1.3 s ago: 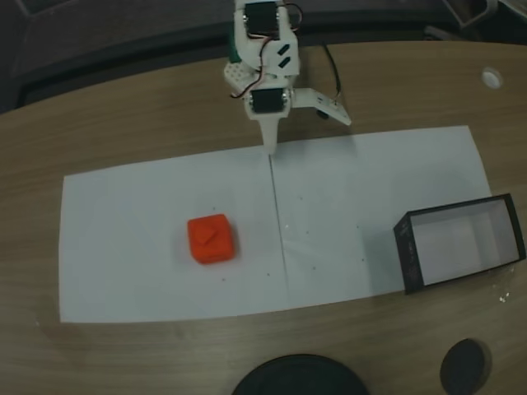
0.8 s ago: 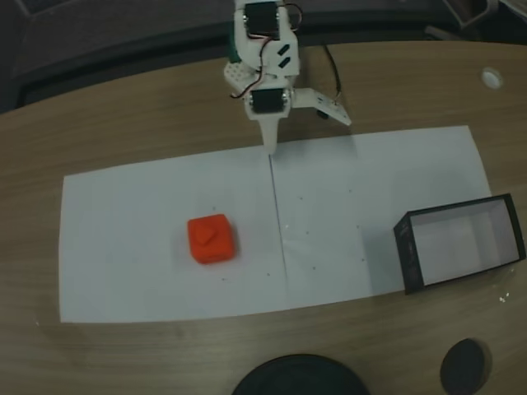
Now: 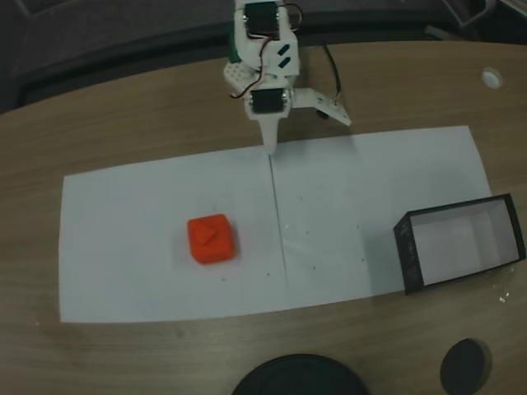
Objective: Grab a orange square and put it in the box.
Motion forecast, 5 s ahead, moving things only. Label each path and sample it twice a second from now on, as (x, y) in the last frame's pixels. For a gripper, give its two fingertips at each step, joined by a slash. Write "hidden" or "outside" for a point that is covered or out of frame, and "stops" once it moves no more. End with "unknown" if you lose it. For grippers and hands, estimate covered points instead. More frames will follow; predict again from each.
orange cube: (211, 239) (211, 239) (211, 239) (211, 239) (211, 239) (211, 239) (211, 239) (211, 239) (211, 239) (316, 200) (421, 161)
gripper: (272, 166)/(272, 166) (272, 166)/(272, 166) (272, 166)/(272, 166) (272, 166)/(272, 166) (272, 166)/(272, 166) (272, 159)/(274, 160) (263, 171)/(267, 162) (209, 230)/(221, 199) (211, 246)/(221, 212) (217, 260)/(221, 238) (396, 223)/(379, 208)

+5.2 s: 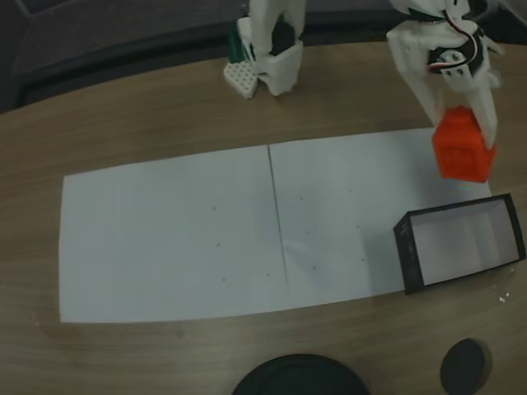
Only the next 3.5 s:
orange cube: (464, 146) (457, 181) (451, 216) (447, 238) stops
gripper: (494, 144)/(470, 142) (507, 204)/(488, 199) (495, 220)/(477, 212) (477, 218)/(447, 200) (417, 141)/(417, 141) outside (259, 32)/(259, 33) (261, 163)/(261, 163)

